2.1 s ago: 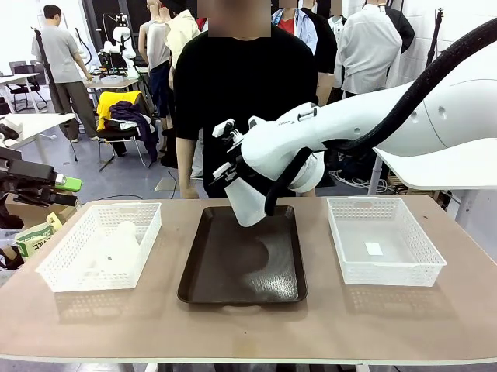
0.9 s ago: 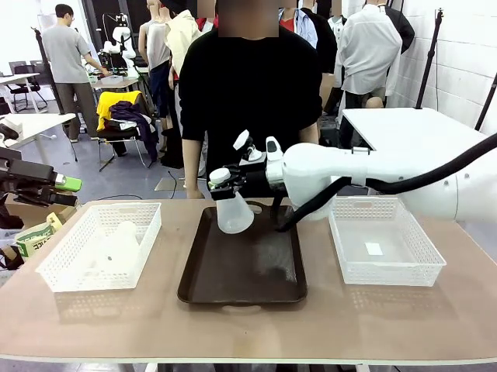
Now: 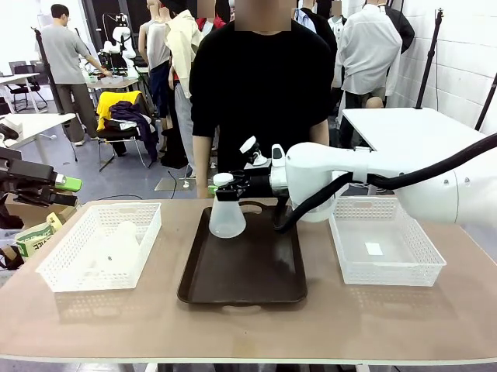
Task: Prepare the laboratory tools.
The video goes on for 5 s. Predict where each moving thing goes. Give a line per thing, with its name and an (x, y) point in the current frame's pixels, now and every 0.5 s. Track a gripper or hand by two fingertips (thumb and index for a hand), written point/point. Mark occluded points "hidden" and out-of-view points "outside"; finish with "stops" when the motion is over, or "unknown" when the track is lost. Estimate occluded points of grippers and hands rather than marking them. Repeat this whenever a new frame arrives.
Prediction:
hand on the left: (212, 205)/(206, 215) (216, 205)/(209, 215) (217, 205)/(210, 215) outside outside outside outside outside outside outside (169, 174)/(147, 184)
robot's right gripper: (212, 182)/(208, 188) (224, 187)/(214, 201) (238, 186)/(227, 201) (239, 186)/(229, 202) (240, 187)/(229, 202) (254, 182)/(242, 196) (301, 184)/(285, 197) (343, 174)/(320, 187) (345, 168)/(322, 181) (345, 174)/(322, 186) (345, 174)/(322, 186)

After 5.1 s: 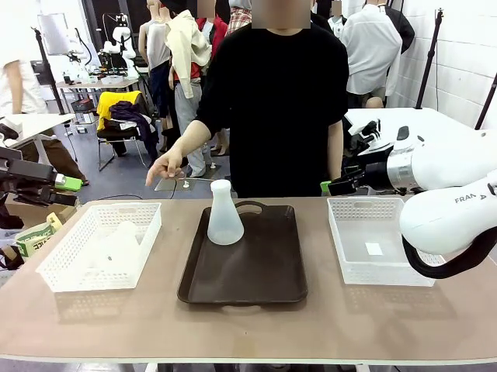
hand on the left: (169, 174)/(147, 184) (165, 179)/(142, 195) (164, 179)/(140, 197) (165, 178)/(141, 195) (168, 177)/(146, 193) (171, 176)/(150, 191) (173, 174)/(153, 190) (176, 173)/(156, 189) (184, 178)/(166, 193) (200, 192)/(188, 204) (209, 203)/(202, 213)
robot's left gripper: (79, 187)/(76, 201) (79, 187)/(76, 201) (82, 186)/(75, 201) (109, 191)/(83, 199) (119, 215)/(85, 222) (134, 217)/(101, 225) (139, 224)/(107, 231) (140, 234)/(109, 240) (141, 238)/(118, 242) (136, 236)/(119, 240) (136, 236)/(118, 239)

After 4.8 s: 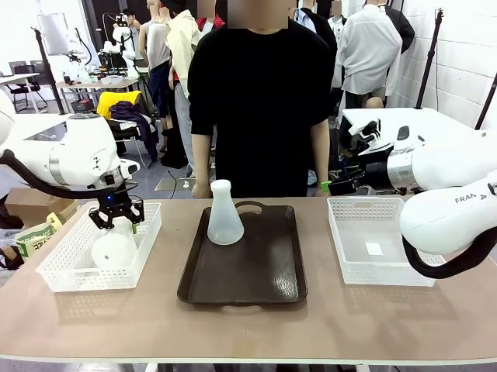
large translucent conical flask: (115, 246) (115, 246) (115, 246) (115, 246) (115, 246) (114, 245) (110, 243) (106, 240) (104, 238) (104, 229) (106, 210)
hand on the right: (314, 204)/(319, 214) (303, 204)/(308, 214) (301, 205)/(306, 215) (299, 201)/(301, 210) (298, 197)/(296, 205) (295, 195)/(289, 203) (280, 195)/(275, 208) (266, 195)/(261, 213) (258, 194)/(253, 215) (259, 192)/(254, 211) (260, 190)/(253, 207)
robot's left gripper: (136, 235)/(118, 238) (136, 236)/(118, 239) (136, 236)/(118, 239) (136, 236)/(118, 239) (136, 236)/(118, 239) (136, 236)/(118, 239) (132, 232)/(114, 236) (124, 223)/(105, 226) (124, 220)/(105, 223) (124, 220)/(106, 223) (132, 184)/(115, 189)

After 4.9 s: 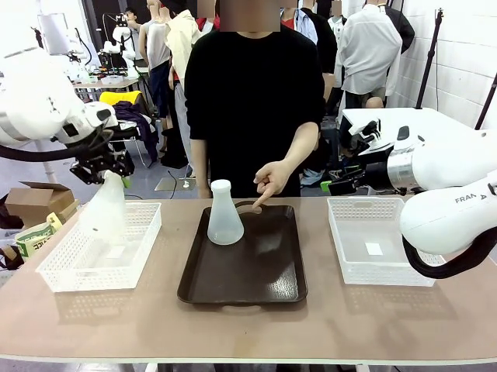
large translucent conical flask: (105, 210) (111, 208) (117, 205) (147, 205) (192, 203) (214, 202) (230, 207) (234, 219) (238, 240) (243, 250) (246, 250)
hand on the right: (259, 191)/(253, 207) (261, 189)/(255, 205) (262, 187)/(256, 204) (263, 186)/(257, 203) (264, 184)/(259, 202) (264, 184)/(259, 201) (269, 181)/(263, 196) (278, 178)/(276, 184) (295, 188)/(297, 187) (309, 202)/(314, 211) outside
robot's left gripper: (129, 190)/(111, 194) (150, 180)/(137, 184) (148, 179)/(135, 183) (157, 176)/(145, 181) (222, 171)/(214, 172) (238, 171)/(234, 167) (255, 179)/(254, 174) (255, 184)/(253, 179) (260, 226)/(261, 215) (265, 232)/(266, 221) (262, 232)/(264, 217)

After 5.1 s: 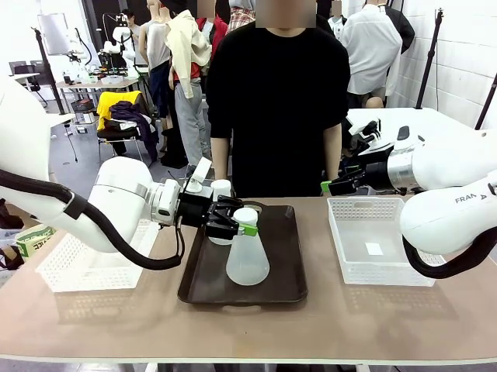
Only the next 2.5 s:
robot's left gripper: (261, 232)/(263, 216) (244, 236)/(248, 218) (235, 236)/(239, 218) stops

